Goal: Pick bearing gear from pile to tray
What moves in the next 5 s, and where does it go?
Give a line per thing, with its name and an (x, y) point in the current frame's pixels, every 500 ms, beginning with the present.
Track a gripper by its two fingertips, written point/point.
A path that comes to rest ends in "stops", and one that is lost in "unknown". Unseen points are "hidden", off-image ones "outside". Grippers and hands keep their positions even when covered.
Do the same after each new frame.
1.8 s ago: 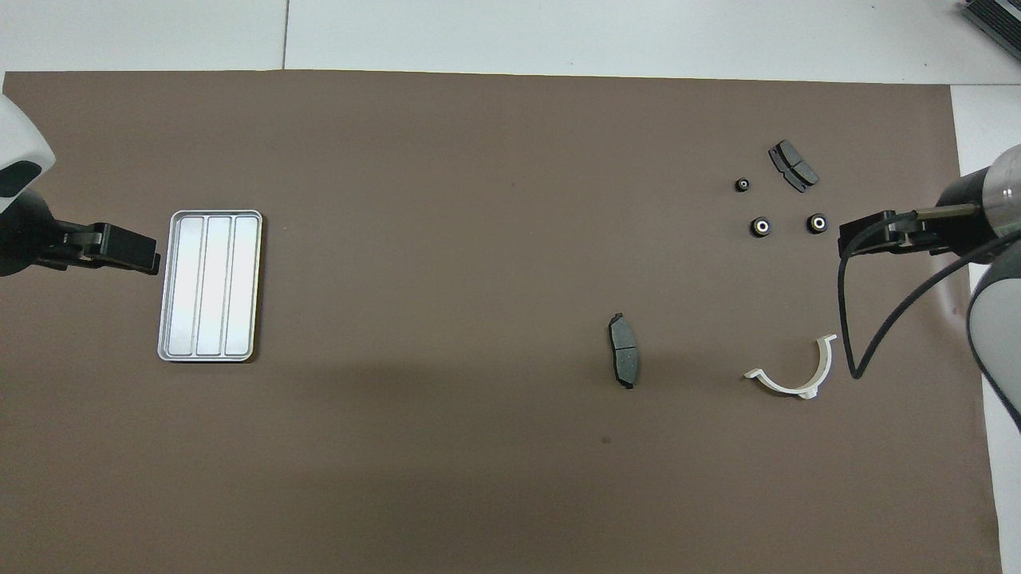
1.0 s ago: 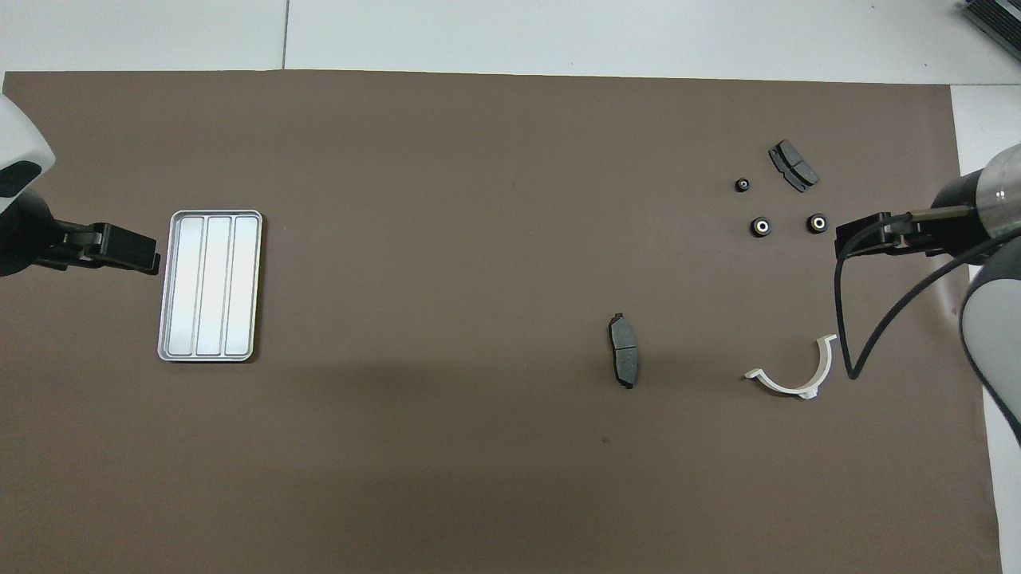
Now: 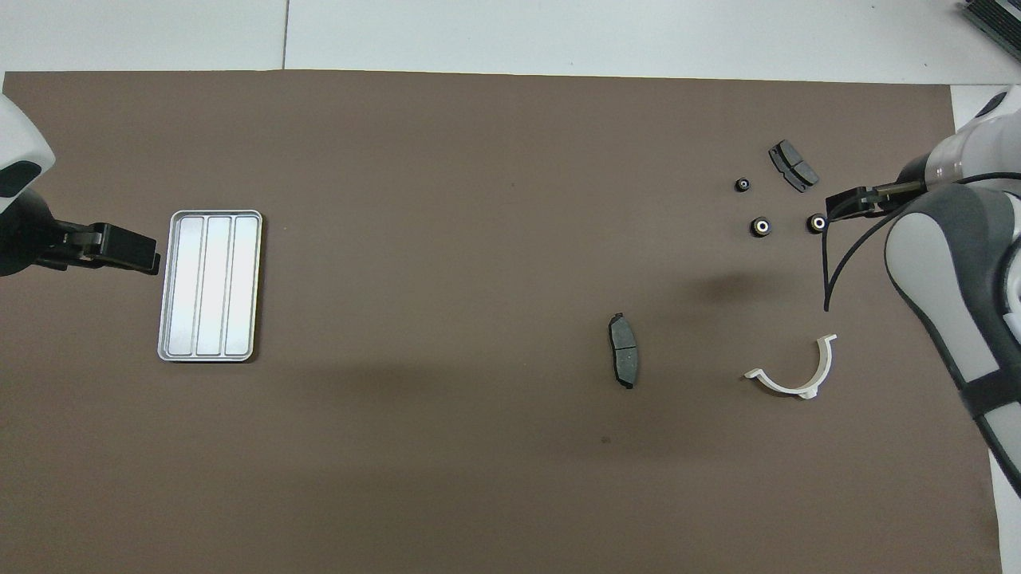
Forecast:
black bearing gear: (817, 223) (817, 223) (817, 223) hidden hidden hidden hidden hidden (592, 217) (540, 232) hidden
robot's right gripper: (902, 206)/(833, 213) (889, 200)/(826, 205) (865, 219)/(808, 222) (856, 234)/(804, 235) (850, 231)/(803, 230) (846, 231)/(804, 228) (830, 229)/(810, 227) (823, 222)/(803, 221) (703, 203)/(684, 206) (533, 243)/(514, 250) (449, 283)/(427, 290)

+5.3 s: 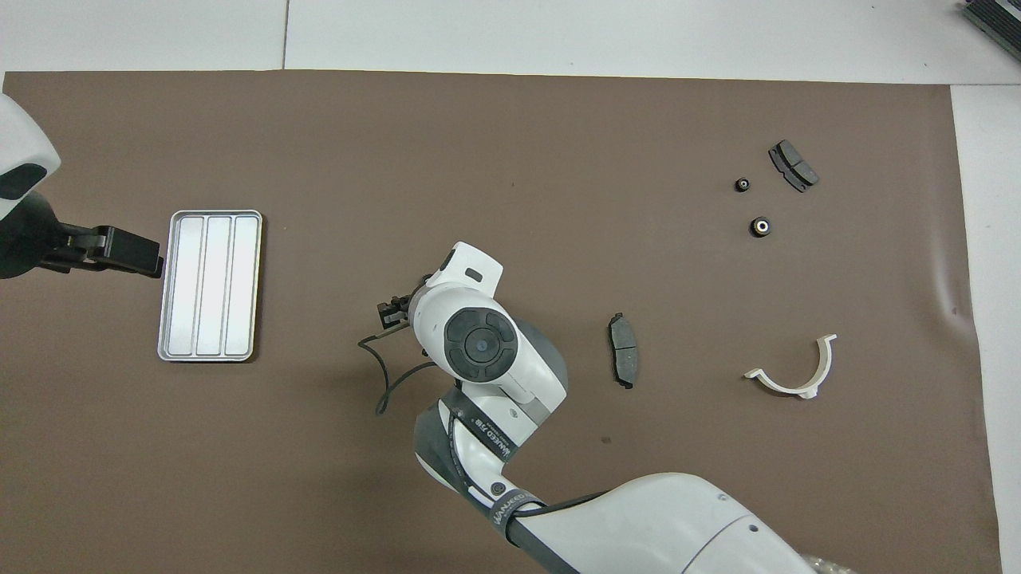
black bearing gear: hidden (431, 285) (431, 285) hidden hidden hidden hidden hidden (213, 293) (227, 316) (227, 316)
black bearing gear: (761, 226) (761, 226) (761, 226) hidden hidden hidden hidden hidden hidden (422, 291) (423, 292)
robot's left gripper: (148, 265)/(61, 262) (212, 232)/(133, 252) (385, 248)/(328, 279) (449, 268)/(412, 292) (445, 270)/(418, 288) (439, 275)/(420, 287) (409, 255)/(391, 267) (223, 262)/(200, 272) (213, 298)/(192, 306) (231, 284)/(175, 302) (334, 243)/(276, 273)
robot's right gripper: (446, 286)/(402, 299) (587, 185)/(534, 202) (738, 171)/(685, 184) (789, 205)/(740, 212) (784, 223)/(747, 228) (775, 226)/(753, 229) (758, 221)/(738, 225) (613, 205)/(593, 212) (455, 262)/(434, 270) (448, 276)/(410, 289) (588, 192)/(544, 199)

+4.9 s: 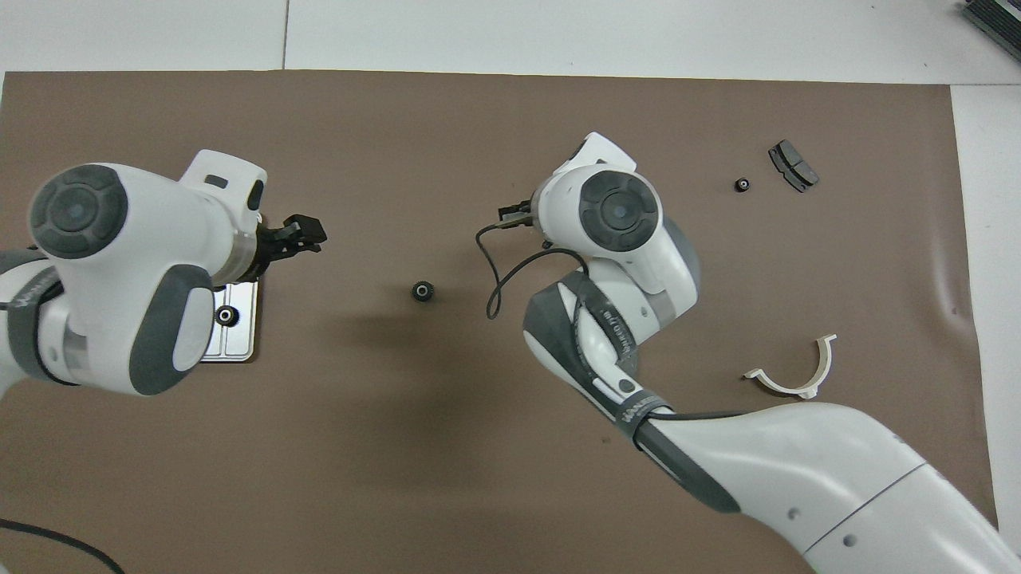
black bearing gear: (423, 292) (423, 292) (423, 292) hidden hidden (328, 265) (204, 290) (189, 314) (196, 319) (196, 319) hidden
robot's left gripper: (307, 241)/(249, 270) (422, 241)/(374, 272) (438, 266)/(402, 289) (434, 271)/(403, 291) (427, 276)/(410, 287) (322, 248)/(303, 261) (157, 274)/(136, 284) (196, 303)/(172, 313) (202, 277)/(140, 295) (302, 238)/(243, 265) (398, 250)/(351, 279)
robot's right gripper: (558, 206)/(514, 213) (740, 157)/(700, 164) (770, 171)/(736, 176) (759, 176)/(729, 180) (754, 181)/(731, 184) (748, 181)/(734, 183) (670, 173)/(657, 176) (521, 207)/(507, 211) (427, 253)/(413, 257) (439, 244)/(392, 254) (588, 178)/(531, 183)

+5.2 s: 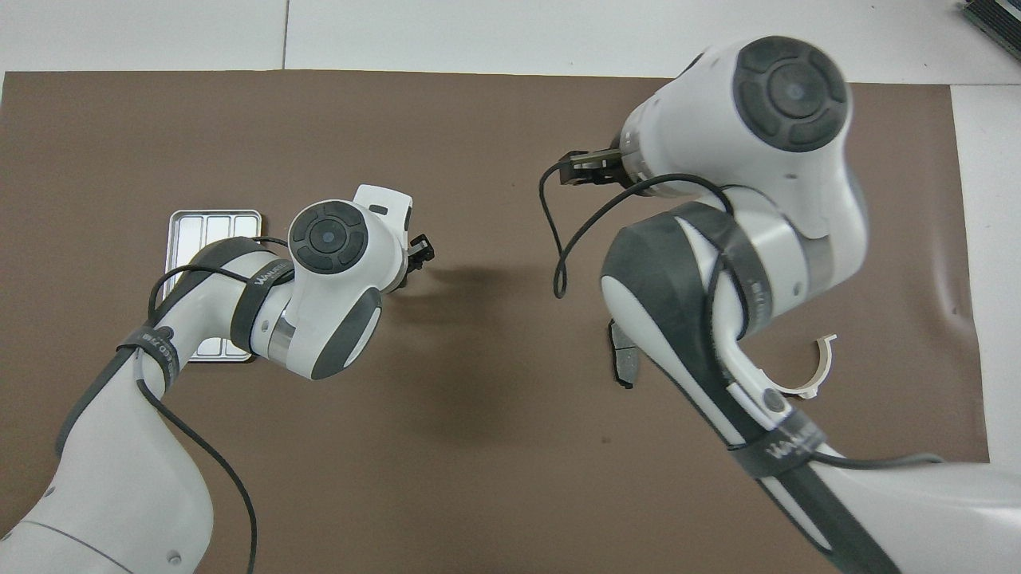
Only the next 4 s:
small black bearing gear: hidden hidden hidden hidden (206, 260) (219, 271) stops
robot's left gripper: (415, 264)/(381, 285) (408, 270)/(383, 285) (402, 275)/(390, 281) (356, 251)/(344, 259) (199, 253)/(185, 260) (228, 270)/(209, 277) (215, 255)/(146, 263) (186, 273)/(107, 266) (127, 275)/(36, 270)
robot's right gripper: (675, 170)/(609, 172) (815, 211)/(732, 204) (853, 220)/(771, 212) (870, 220)/(789, 211) (899, 219)/(817, 218) (933, 244)/(852, 243) (955, 264)/(869, 264) (920, 269)/(838, 272) (924, 269)/(841, 273)

